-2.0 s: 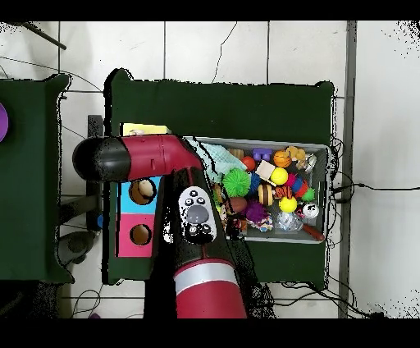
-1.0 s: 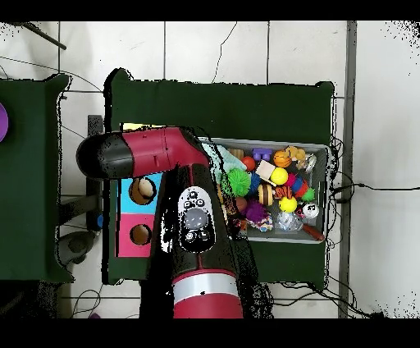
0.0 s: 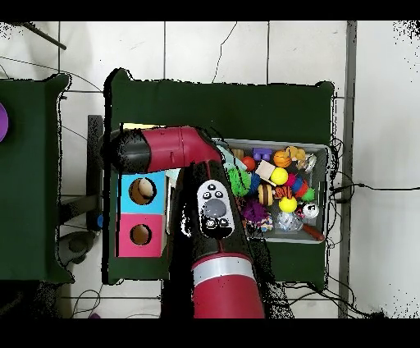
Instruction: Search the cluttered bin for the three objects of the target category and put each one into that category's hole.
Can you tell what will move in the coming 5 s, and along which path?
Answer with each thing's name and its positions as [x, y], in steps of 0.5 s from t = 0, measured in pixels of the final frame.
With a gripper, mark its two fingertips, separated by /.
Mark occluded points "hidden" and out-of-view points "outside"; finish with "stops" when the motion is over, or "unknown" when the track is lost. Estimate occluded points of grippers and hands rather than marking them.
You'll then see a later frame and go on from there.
gripper: [150, 140]/[150, 140] [144, 144]/[144, 144] [143, 144]/[143, 144] [142, 145]/[142, 145] [140, 147]/[140, 147] [140, 147]/[140, 147] [140, 148]/[148, 144] stops

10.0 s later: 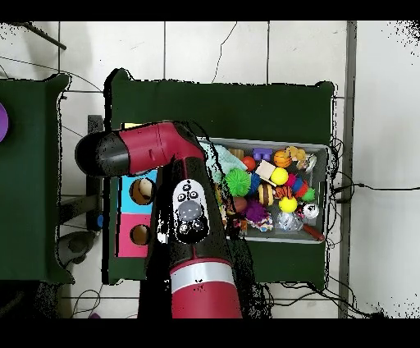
gripper: [145, 144]/[145, 144] [145, 136]/[145, 136] [145, 133]/[145, 133] [148, 141]/[148, 141] [150, 146]/[150, 146] [149, 145]/[149, 145] [143, 149]/[150, 144] [142, 149]/[150, 143] [141, 150]/[150, 143] stops

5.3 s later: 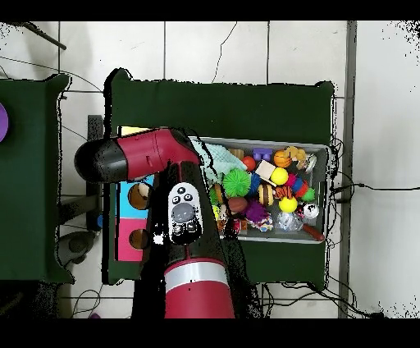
gripper: [140, 153]/[149, 145] [140, 153]/[149, 145] [140, 153]/[148, 145] [140, 153]/[148, 146] [139, 154]/[148, 147] [141, 157]/[151, 150] [141, 158]/[150, 151] [138, 158]/[147, 150] [139, 156]/[145, 151] [144, 150]/[144, 150] [142, 141]/[142, 141]

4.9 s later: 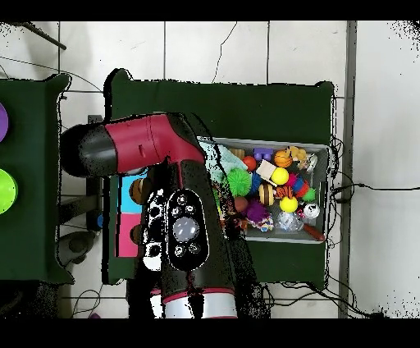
gripper: [142, 141]/[142, 141] [141, 142]/[141, 142] [143, 145]/[143, 145] [142, 150]/[142, 150] [140, 156]/[140, 156] [140, 155]/[140, 155] [138, 155]/[138, 155] [137, 150]/[137, 150] [135, 145]/[135, 145] [136, 146]/[136, 145] [134, 147]/[145, 139]

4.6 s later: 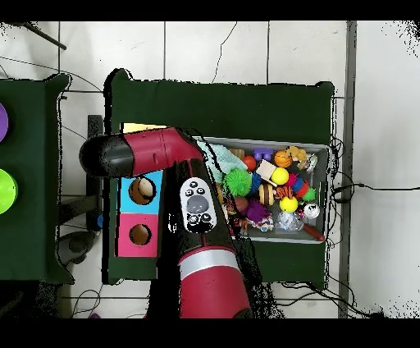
gripper: [135, 146]/[138, 144] [134, 147]/[145, 139] [133, 149]/[144, 141] [124, 153]/[134, 143] [119, 151]/[129, 142] [133, 154]/[143, 145] [143, 154]/[143, 154] [143, 153]/[143, 153] [144, 153]/[144, 153] [147, 152]/[147, 152] [151, 151]/[151, 151]

